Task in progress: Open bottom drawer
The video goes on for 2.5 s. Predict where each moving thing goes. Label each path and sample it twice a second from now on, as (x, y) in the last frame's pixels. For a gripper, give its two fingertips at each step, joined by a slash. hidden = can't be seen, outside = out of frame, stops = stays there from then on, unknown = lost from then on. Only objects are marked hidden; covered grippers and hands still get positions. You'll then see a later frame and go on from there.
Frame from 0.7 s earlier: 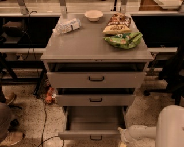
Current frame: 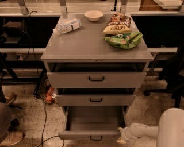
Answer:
grey drawer with black handle: (94, 122) (94, 125) (94, 126) (94, 127) stops
white robot gripper: (119, 129)/(117, 141) (120, 131)/(118, 141) (120, 134)/(119, 143) (121, 135)/(119, 144) (121, 134)/(120, 145) (122, 133)/(122, 146)

